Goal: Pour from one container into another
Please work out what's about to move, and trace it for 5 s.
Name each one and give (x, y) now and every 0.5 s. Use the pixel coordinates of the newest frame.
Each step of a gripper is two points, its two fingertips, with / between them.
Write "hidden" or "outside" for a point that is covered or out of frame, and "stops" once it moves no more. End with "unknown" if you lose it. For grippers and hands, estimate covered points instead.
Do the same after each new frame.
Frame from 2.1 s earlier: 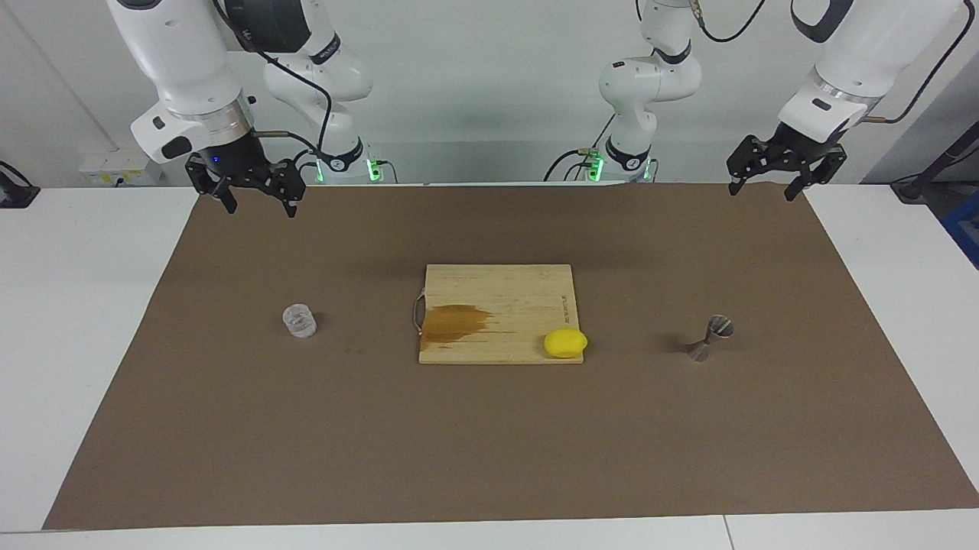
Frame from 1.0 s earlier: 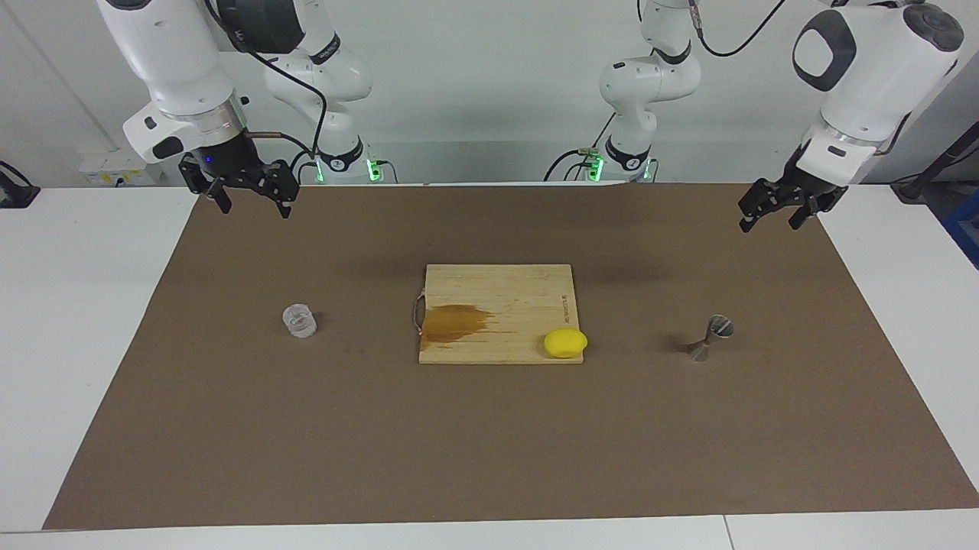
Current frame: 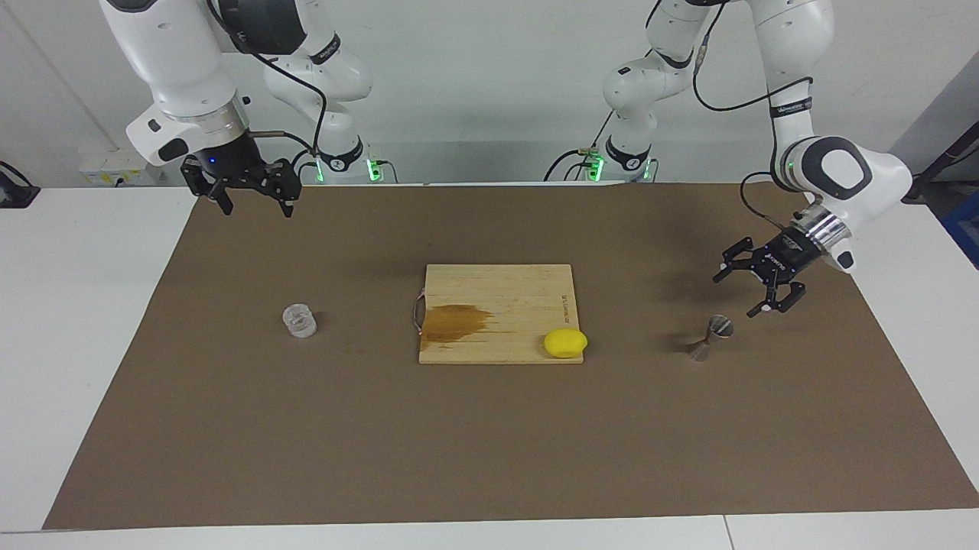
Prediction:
metal jigger: (710, 338) (710, 338) (710, 338) (710, 338) (710, 338) (663, 331) (572, 314) (525, 311) (495, 311) (476, 312) (462, 306)
robot's left gripper: (749, 314)/(717, 282) (734, 334)/(701, 300) (734, 340)/(700, 307) (736, 345)/(705, 316) (728, 343)/(709, 325) (704, 335)/(687, 314) (587, 317)/(575, 294) (511, 312)/(499, 290) (491, 318)/(479, 297) (472, 314)/(461, 293) (462, 312)/(451, 292)
robot's right gripper: (232, 211)/(288, 213) (233, 211)/(288, 213) (233, 211)/(289, 214) (234, 212)/(289, 214) (234, 212)/(289, 214) (234, 212)/(289, 214) (233, 211)/(286, 220) (243, 232)/(276, 255) (260, 266)/(274, 298) (281, 292)/(284, 327) (285, 297)/(284, 333)

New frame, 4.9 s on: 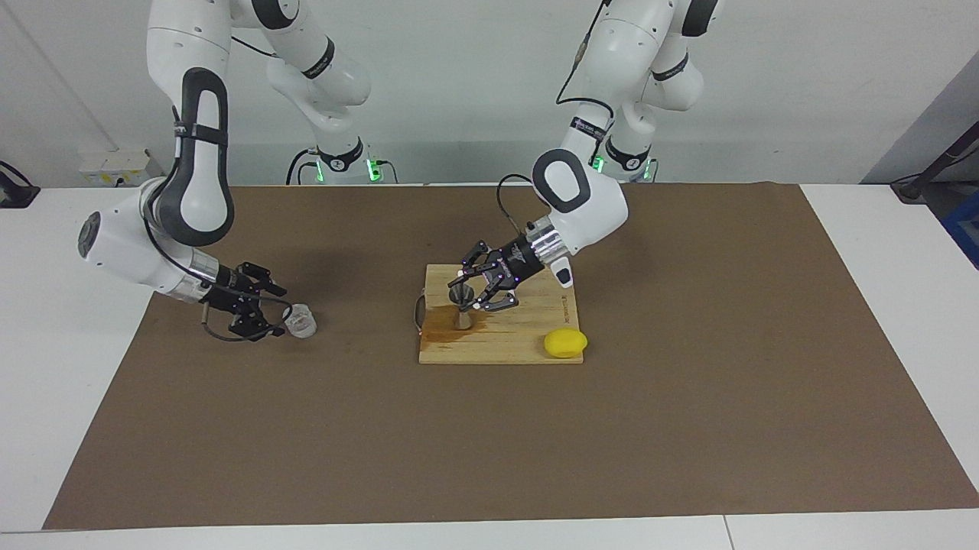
small clear cup: (300, 321) (300, 321) (300, 321) (300, 321) (298, 320) (300, 319) (350, 319) (383, 313) (415, 302) (431, 296) (434, 295)
robot's left gripper: (462, 312)/(451, 292) (463, 313)/(452, 293) (464, 316)/(453, 295) (467, 318)/(448, 279) (500, 309)/(478, 271) (627, 339)/(593, 307) (731, 340)/(696, 315) (782, 292)/(778, 272) (755, 257)/(792, 250) (733, 191)/(784, 193) (733, 171)/(786, 173)
robot's right gripper: (285, 295)/(283, 331) (289, 307)/(286, 342) (298, 306)/(295, 341) (304, 306)/(301, 339) (306, 314)/(304, 333) (310, 317)/(307, 337) (357, 316)/(353, 337) (384, 311)/(380, 333) (418, 299)/(420, 320) (426, 292)/(432, 311) (431, 289)/(440, 307)

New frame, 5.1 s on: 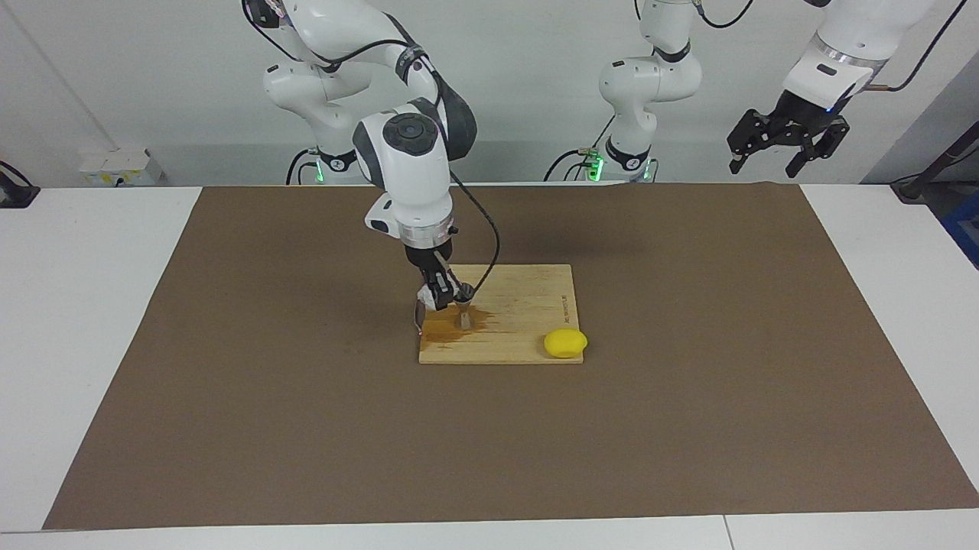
small clear cup: (434, 295) (436, 292) (437, 290) (438, 289) (440, 287) (442, 287) (442, 288) (438, 291) (431, 296) (399, 303) (366, 310)
robot's left gripper: (729, 171)/(782, 174) (712, 186)/(764, 189) (709, 189)/(761, 193) (725, 197)/(777, 199) (721, 197)/(772, 199) stops
robot's right gripper: (429, 290)/(438, 308) (429, 290)/(441, 307) (431, 289)/(445, 305) (431, 289)/(446, 305) (432, 289)/(447, 305) (435, 287)/(450, 303) (436, 286)/(449, 303) (437, 286)/(448, 303) (427, 290)/(435, 309) (392, 306)/(394, 327) (351, 317)/(349, 337)

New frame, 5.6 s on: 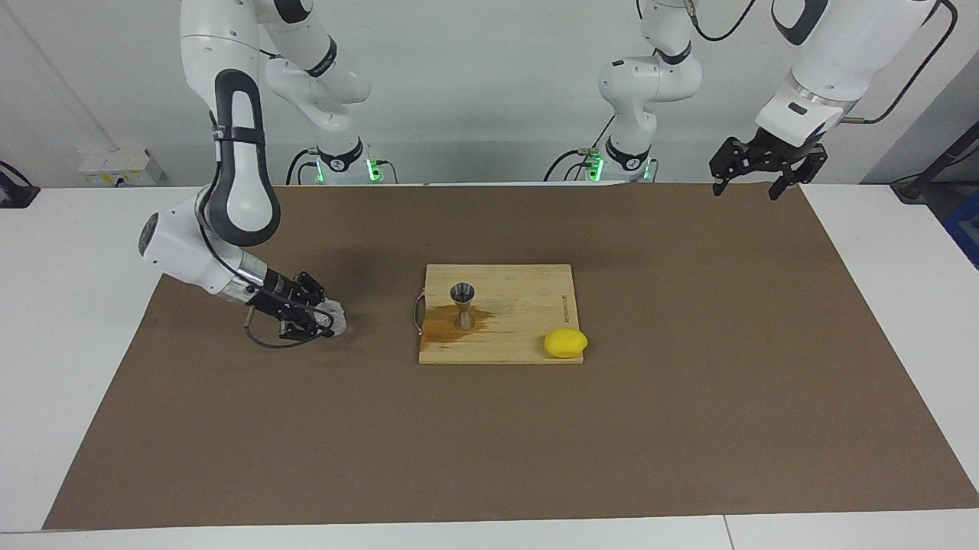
robot's right gripper: (337, 313)/(334, 333) (345, 309)/(343, 328) (337, 311)/(334, 329) (337, 310)/(334, 330) (319, 304)/(312, 338) (277, 293)/(284, 323) (276, 288)/(309, 302) (262, 256)/(311, 259) (237, 224)/(292, 226) (240, 223)/(295, 222) (232, 221)/(289, 223)

